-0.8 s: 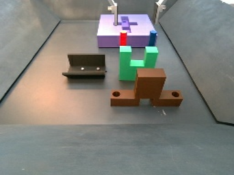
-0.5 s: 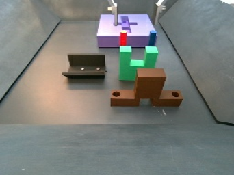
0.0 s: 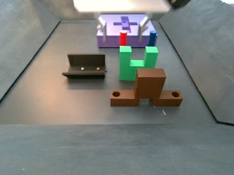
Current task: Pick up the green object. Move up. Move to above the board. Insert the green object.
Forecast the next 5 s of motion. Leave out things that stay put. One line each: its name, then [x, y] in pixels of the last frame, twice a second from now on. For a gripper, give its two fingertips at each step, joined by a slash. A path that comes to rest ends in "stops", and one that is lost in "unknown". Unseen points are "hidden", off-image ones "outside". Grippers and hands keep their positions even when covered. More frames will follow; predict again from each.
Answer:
green U-shaped block: [138, 64] [138, 64] [138, 64] [138, 63] [137, 61] [137, 57] [137, 53] [139, 40] [143, 13] hidden hidden
gripper: [105, 39]/[137, 39] [106, 50]/[136, 50] [108, 58]/[136, 58] [114, 59]/[131, 58] [117, 57]/[129, 57] [118, 56]/[130, 55] [117, 55]/[130, 54] [116, 40]/[130, 39] outside outside outside

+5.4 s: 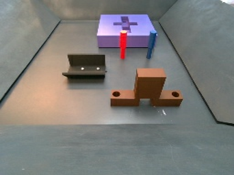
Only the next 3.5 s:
green U-shaped block: hidden hidden [130, 2] [127, 4] [122, 8] [125, 11] [127, 13] [126, 16]
gripper: outside outside outside outside [106, 2]/[115, 2] [111, 6]/[120, 6] [113, 7]/[122, 7] [112, 12]/[120, 12]

